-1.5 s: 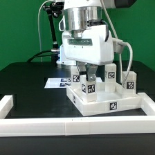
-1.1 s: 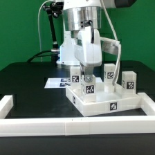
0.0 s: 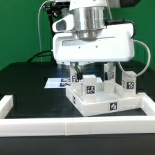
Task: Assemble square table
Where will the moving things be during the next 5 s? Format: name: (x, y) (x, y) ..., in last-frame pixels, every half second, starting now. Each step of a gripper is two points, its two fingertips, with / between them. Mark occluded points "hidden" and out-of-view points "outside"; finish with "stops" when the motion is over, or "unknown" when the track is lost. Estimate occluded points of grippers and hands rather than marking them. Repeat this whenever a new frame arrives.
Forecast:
gripper: (82, 79)/(106, 80) (78, 81)/(104, 79) (83, 80)/(95, 80) (83, 80)/(95, 80) (83, 80)/(93, 81) (86, 80)/(92, 81) (89, 80)/(90, 81) (88, 78)/(95, 82) (84, 79)/(103, 81) (80, 80)/(105, 80) (77, 81)/(103, 80)

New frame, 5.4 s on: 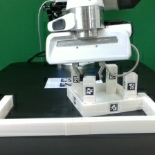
white square tabletop: (104, 99) (105, 100) (106, 100) (107, 101) (108, 101) (109, 101) (109, 101) (109, 101) (109, 101) (109, 101) (107, 100)
white table leg: (77, 80) (78, 80) (79, 80) (79, 80) (82, 80) (84, 79) (84, 79) (84, 79) (84, 79) (83, 80) (80, 79)
white table leg: (112, 79) (113, 79) (115, 80) (116, 80) (119, 80) (122, 81) (122, 81) (122, 81) (122, 81) (120, 81) (116, 79)
white table leg: (130, 86) (131, 87) (131, 87) (132, 88) (133, 89) (133, 89) (133, 89) (133, 89) (133, 89) (133, 89) (132, 87)
gripper: (81, 81)/(99, 80) (84, 80)/(95, 80) (86, 80)/(93, 80) (89, 80)/(91, 81) (89, 80)/(90, 82) (89, 79)/(93, 82) (89, 79)/(93, 82) (88, 79)/(95, 82) (80, 80)/(98, 81) (76, 81)/(100, 81) (76, 84)/(102, 84)

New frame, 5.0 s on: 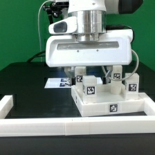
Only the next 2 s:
white square tabletop: (107, 100) (108, 100) (108, 101) (106, 102) (104, 103)
white table leg: (90, 90) (88, 89) (85, 90) (81, 90) (78, 89)
white table leg: (80, 79) (83, 78) (86, 79) (90, 80) (91, 80)
white table leg: (116, 79) (119, 79) (125, 81) (128, 83) (129, 84)
white table leg: (132, 87) (132, 88) (131, 90) (126, 93) (122, 94)
gripper: (76, 84)/(102, 84) (82, 84)/(95, 84) (80, 84)/(92, 84) (74, 84)/(83, 85) (71, 83)/(78, 85)

